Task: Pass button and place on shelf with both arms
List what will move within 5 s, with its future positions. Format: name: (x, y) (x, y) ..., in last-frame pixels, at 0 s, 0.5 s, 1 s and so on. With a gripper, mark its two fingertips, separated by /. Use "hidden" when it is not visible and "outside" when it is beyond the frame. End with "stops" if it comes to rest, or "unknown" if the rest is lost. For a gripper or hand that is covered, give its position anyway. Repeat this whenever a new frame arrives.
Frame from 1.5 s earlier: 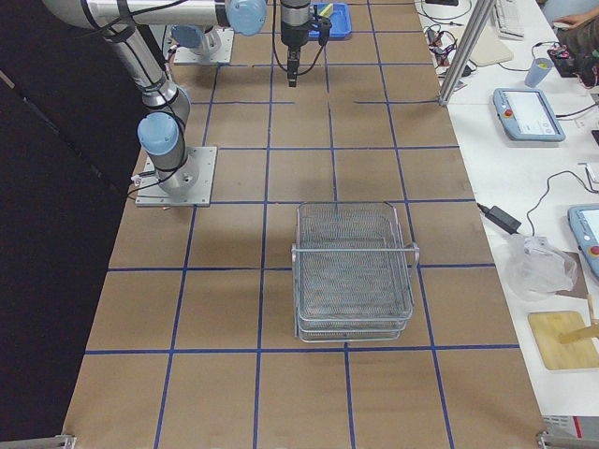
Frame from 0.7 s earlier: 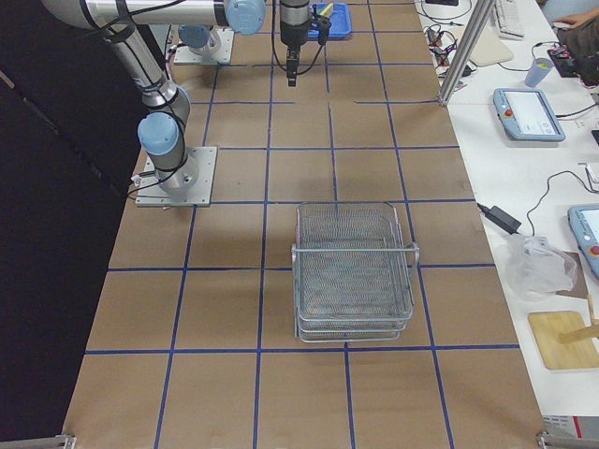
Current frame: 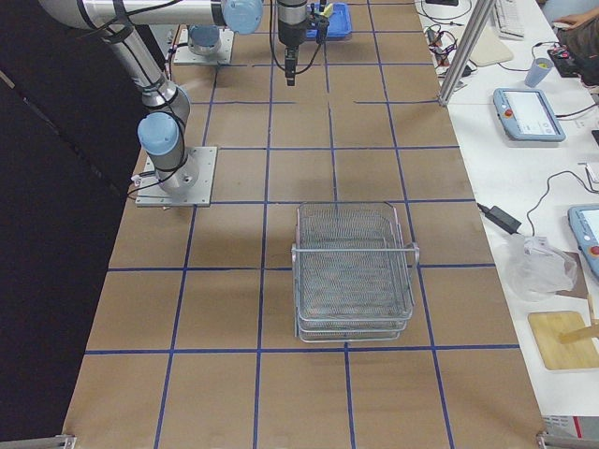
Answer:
robot's left gripper: outside/(322, 10) (316, 8)/(314, 18) (309, 12)/(308, 22) (310, 16)/(309, 23) (315, 14)/(314, 18) (320, 10)/(320, 12) (327, 15)/(329, 15) (334, 21)/(336, 18) (333, 27)/(336, 22) (326, 36)/(329, 31) (318, 42)/(321, 37)
robot's right gripper: (293, 67)/(291, 85) (293, 67)/(291, 85) (293, 66)/(290, 85) (293, 67)/(291, 86) (293, 67)/(291, 86) (294, 67)/(293, 86) (298, 65)/(303, 87) (297, 66)/(317, 84) (296, 57)/(320, 71) (303, 48)/(329, 58) (307, 57)/(334, 62)

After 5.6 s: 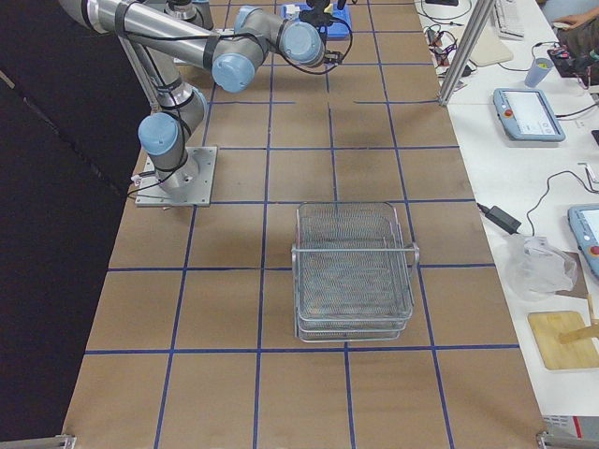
red push button with blue-black body: hidden hidden hidden hidden hidden hidden hidden hidden (350, 134) (349, 167) (347, 203)
robot's left gripper: (315, 47)/(317, 41) (313, 47)/(314, 41) (313, 46)/(314, 39) (314, 44)/(315, 37) (313, 43)/(315, 37) (313, 43)/(315, 34) (325, 23)/(331, 11) (327, 7)/(336, 10) outside/(332, 5) outside/(328, 5) outside/(324, 0)
robot's right gripper: (305, 56)/(333, 60) (302, 55)/(330, 59) (296, 50)/(324, 55) (296, 50)/(323, 54) (303, 52)/(316, 54) (303, 53)/(315, 56) (305, 62)/(317, 64) (320, 94)/(331, 99) (338, 135)/(346, 144) (337, 171)/(340, 182) (338, 201)/(340, 212)

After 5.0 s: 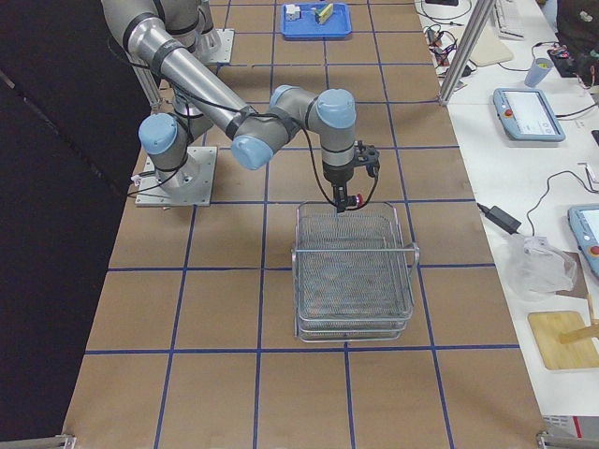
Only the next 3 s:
red push button with blue-black body: (347, 203) (341, 212) stops
robot's left gripper: outside/(324, 0) outside outside outside outside outside outside
robot's right gripper: (338, 201)/(340, 212) (336, 207)/(337, 218) (330, 195)/(331, 219) (316, 151)/(315, 175) (308, 93)/(304, 114) (301, 64)/(298, 83) (295, 54)/(295, 72)

